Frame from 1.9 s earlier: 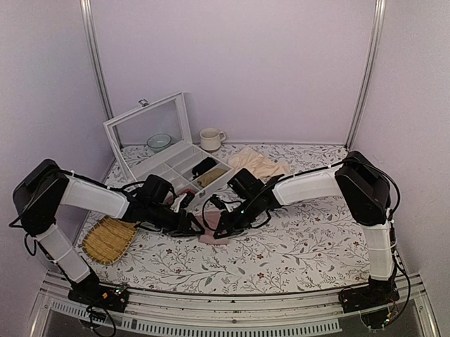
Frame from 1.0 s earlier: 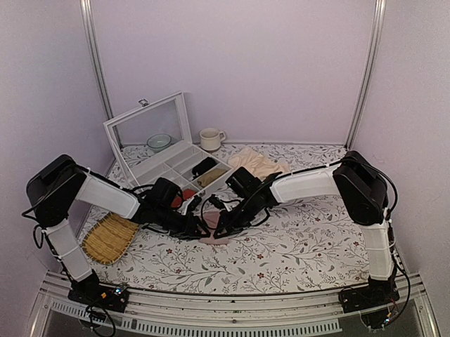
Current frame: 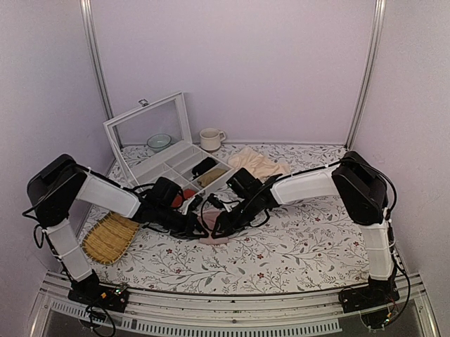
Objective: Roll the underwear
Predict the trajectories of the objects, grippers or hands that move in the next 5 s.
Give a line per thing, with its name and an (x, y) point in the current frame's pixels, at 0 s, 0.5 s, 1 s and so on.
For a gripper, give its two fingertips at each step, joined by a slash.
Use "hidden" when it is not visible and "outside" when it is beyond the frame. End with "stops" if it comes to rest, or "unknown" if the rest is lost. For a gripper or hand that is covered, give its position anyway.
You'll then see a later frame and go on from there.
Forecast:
robot's left gripper: (207, 236)/(207, 236) (209, 238)/(210, 238) (209, 238)/(209, 238) (209, 238)/(209, 238) (208, 239)/(208, 239) (208, 239)/(208, 239) (202, 237)/(207, 237) (196, 223)/(203, 222) (189, 231)/(196, 230) (191, 237)/(198, 236) (198, 240)/(204, 238)
robot's right gripper: (214, 236)/(220, 234) (223, 238)/(230, 232) (220, 245)/(226, 234) (218, 245)/(224, 234) (216, 249)/(221, 238) (217, 245)/(219, 242) (216, 247)/(218, 244) (213, 246)/(215, 244) (214, 242)/(216, 242) stops

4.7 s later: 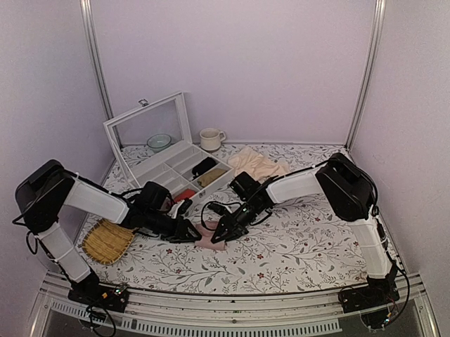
robot's left gripper: (195, 240)/(201, 238) (200, 240)/(207, 239) (203, 239)/(210, 238) (203, 239)/(210, 238) (199, 237)/(210, 235) (197, 240)/(209, 238) (206, 243)/(206, 243) stops
robot's right gripper: (214, 242)/(216, 243) (215, 242)/(217, 243) (215, 242)/(217, 243) (215, 242)/(217, 243) (215, 242)/(217, 242) (215, 241)/(217, 242) (215, 241)/(217, 242) (213, 240)/(218, 241) (213, 246)/(220, 239) (212, 253)/(218, 241) (216, 250)/(222, 236)

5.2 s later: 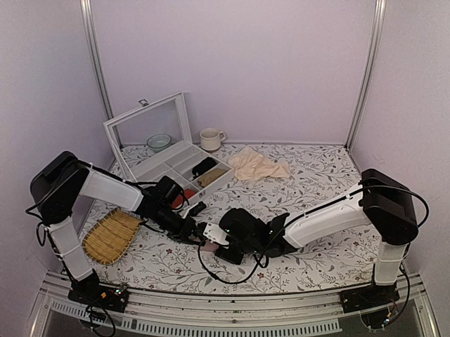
robot's left gripper: (203, 244)/(203, 244) (203, 244)/(203, 244) (203, 244)/(203, 244) (203, 244)/(203, 244) (203, 244)/(204, 244) (201, 243)/(204, 243) (186, 220)/(195, 218) (183, 227)/(192, 225) (196, 241)/(205, 240) (201, 241)/(209, 240) (206, 240)/(207, 239)
robot's right gripper: (214, 252)/(221, 237) (213, 252)/(218, 236) (208, 252)/(214, 237) (212, 253)/(218, 238) (214, 248)/(216, 243) (214, 248)/(216, 244) (215, 249)/(217, 246) stops

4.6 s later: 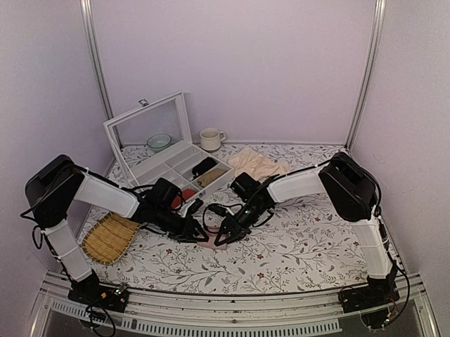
robot's left gripper: (204, 240)/(208, 240) (207, 240)/(207, 239) (208, 240)/(208, 240) (208, 240)/(208, 240) (208, 240)/(209, 240) (208, 241)/(209, 241) (203, 239)/(207, 238) (193, 222)/(200, 220) (193, 229)/(201, 227) (203, 237)/(211, 236) (208, 238)/(211, 237)
robot's right gripper: (217, 245)/(219, 245) (216, 246)/(220, 246) (219, 246)/(226, 241) (221, 244)/(227, 235) (219, 251)/(225, 239) (220, 248)/(222, 242) (220, 248)/(221, 245) (219, 245)/(221, 243) (227, 242)/(228, 243) stops

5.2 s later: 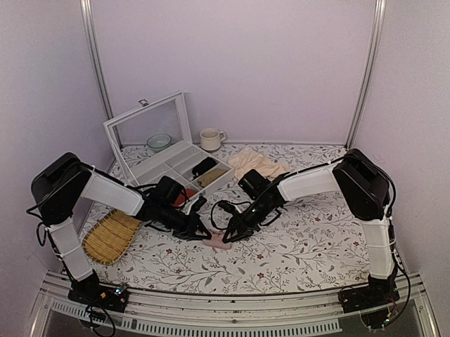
pink underwear: (217, 240) (218, 240) (219, 239) (219, 239) (218, 239) (218, 239) (217, 239) (212, 238) (206, 239) (202, 241) (201, 243)
robot's left gripper: (210, 238)/(210, 238) (210, 238)/(210, 238) (211, 238)/(212, 238) (211, 238)/(212, 238) (211, 238)/(212, 238) (211, 239)/(212, 238) (211, 238)/(212, 238) (204, 234)/(209, 233) (193, 216)/(199, 215) (185, 216)/(190, 215) (184, 223)/(192, 223)
robot's right gripper: (225, 242)/(227, 242) (221, 243)/(228, 242) (228, 245)/(236, 237) (223, 245)/(230, 233) (220, 246)/(227, 233) (221, 249)/(226, 238) (221, 244)/(224, 239) (217, 244)/(219, 240) (211, 243)/(213, 240) (210, 243)/(212, 242) (209, 246)/(210, 245)

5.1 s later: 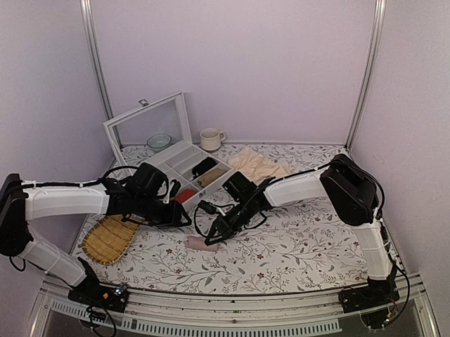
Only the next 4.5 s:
robot's left gripper: (183, 224)/(191, 223) (182, 242)/(191, 233) (183, 256)/(189, 245) (189, 252)/(195, 240) (195, 253)/(200, 241) (197, 252)/(202, 240) (200, 257)/(205, 246) (180, 248)/(185, 231) (181, 246)/(186, 229) (188, 245)/(192, 229)

